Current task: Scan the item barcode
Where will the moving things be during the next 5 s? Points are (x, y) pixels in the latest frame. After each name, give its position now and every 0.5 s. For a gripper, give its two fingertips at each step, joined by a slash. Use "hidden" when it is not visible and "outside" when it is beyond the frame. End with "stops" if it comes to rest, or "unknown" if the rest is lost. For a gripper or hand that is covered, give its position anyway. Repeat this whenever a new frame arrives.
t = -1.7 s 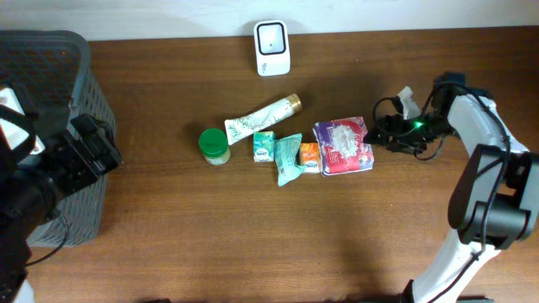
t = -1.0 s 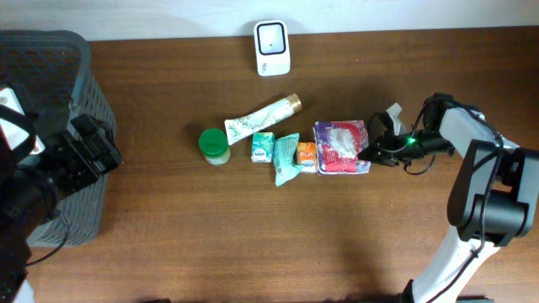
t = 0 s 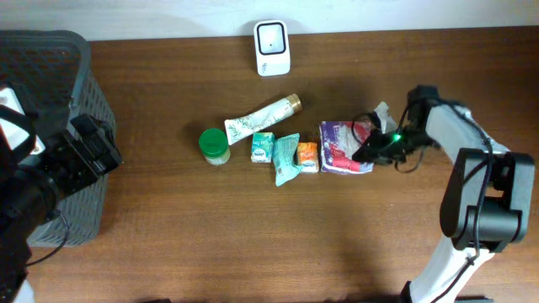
pink and purple packet: (347, 147) (403, 143) (370, 141) (337, 139) (336, 136) (336, 133) (331, 133) (313, 128) (295, 123) (356, 135) (354, 135)
robot's right gripper: (355, 160)/(355, 160) (412, 136)/(412, 136) (323, 151)/(357, 140) (366, 118)/(408, 119) (357, 152)/(365, 157) (363, 125)/(363, 125) (344, 144)/(361, 155) (349, 107)/(349, 107) (316, 125)/(316, 125) (350, 130)/(386, 129) (371, 138)/(388, 162)

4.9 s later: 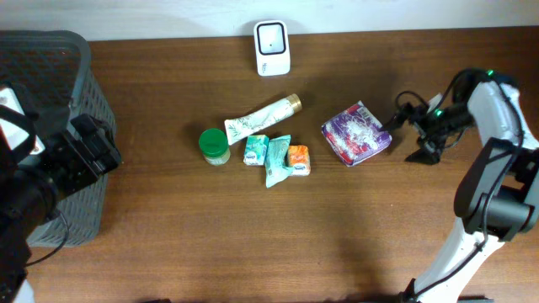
pink and purple packet: (356, 135) (347, 137) (285, 114) (314, 115) (364, 123) (402, 139) (355, 131) (354, 129) (310, 34) (320, 32) (445, 65)
robot's right gripper: (382, 131)/(405, 158) (361, 150)/(361, 151) (300, 106)/(300, 106) (296, 109)/(296, 109) (359, 110)/(359, 110) (411, 127)/(416, 127) (334, 106)/(376, 101) (361, 132)/(377, 143) (317, 48)/(317, 48) (271, 51)/(272, 51) (494, 93)/(495, 96)

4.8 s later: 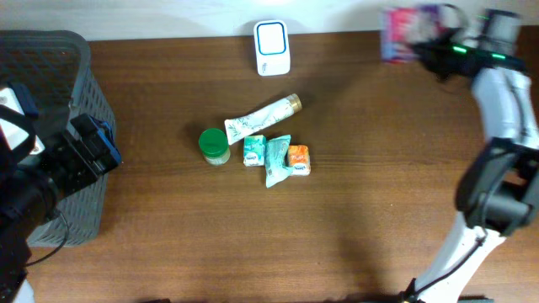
pink and purple packet: (412, 34) (494, 113) stops
small orange tissue pack: (299, 160) (299, 160) (299, 160) (300, 160) (300, 160) (301, 160) (312, 159) (334, 154) (334, 154) (317, 147) (325, 148)
robot's right gripper: (416, 52)/(416, 52) (497, 110)/(506, 129) (452, 69)/(464, 98) (294, 152)/(328, 151) (313, 164)/(335, 162) (308, 157)/(325, 156) (318, 159)/(334, 160) (325, 146)/(343, 145) (320, 153)/(336, 152) (324, 152)/(324, 152) (308, 148)/(308, 148)

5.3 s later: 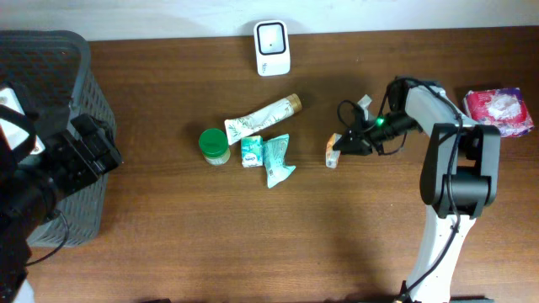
small orange tissue pack: (334, 151) (341, 152) (324, 130) (310, 110) (310, 95) (309, 79) hidden hidden hidden (534, 129) hidden
robot's right gripper: (334, 150)/(336, 151) (369, 144)/(381, 151) (351, 164)/(353, 165) (307, 110)/(307, 110) (275, 108)/(275, 108) (286, 115)/(286, 115) (291, 30)/(291, 30) (283, 31)/(283, 31) (444, 47)/(444, 47) outside (502, 117)/(519, 150)

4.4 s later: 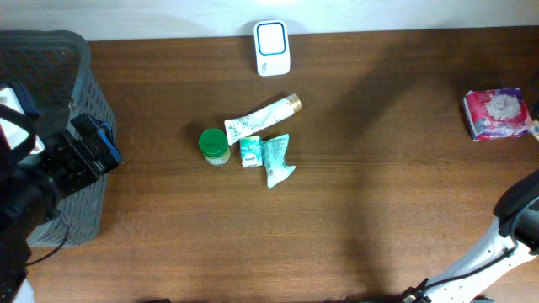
small orange tissue pack: (534, 129) hidden hidden hidden (508, 148) stops
mint green wipes pouch: (277, 161) (277, 161) (277, 161) (276, 161) (276, 161) (276, 150) (274, 100) (264, 78) (274, 66) (286, 42) hidden
robot's right gripper: outside (499, 125)/(516, 157) (408, 63)/(435, 87) (287, 155)/(313, 155) (276, 155)/(289, 157) (275, 163)/(276, 163) (273, 83)/(273, 83) (265, 82)/(265, 82) (265, 83)/(265, 83) (308, 11)/(308, 11) (391, 96)/(391, 96)

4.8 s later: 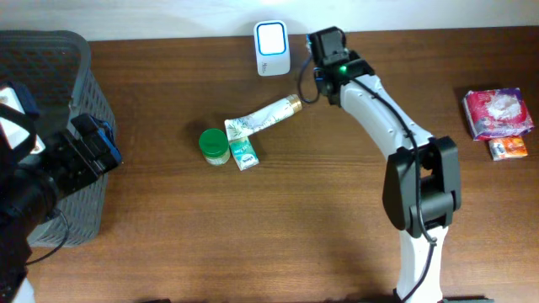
mint green wipes pouch: hidden hidden hidden (348, 131) (347, 125) (347, 126) (333, 122) (341, 130) (352, 137) (344, 98) (360, 57)
robot's right gripper: (356, 73)/(356, 73) (383, 122)/(386, 121) (328, 133)/(344, 124) (344, 130)/(355, 124) (329, 128)/(343, 118) (337, 132)/(352, 123) (337, 125)/(337, 124) (343, 130)/(347, 133) (358, 128)/(371, 130) (353, 139)/(355, 139) (290, 19)/(290, 19)

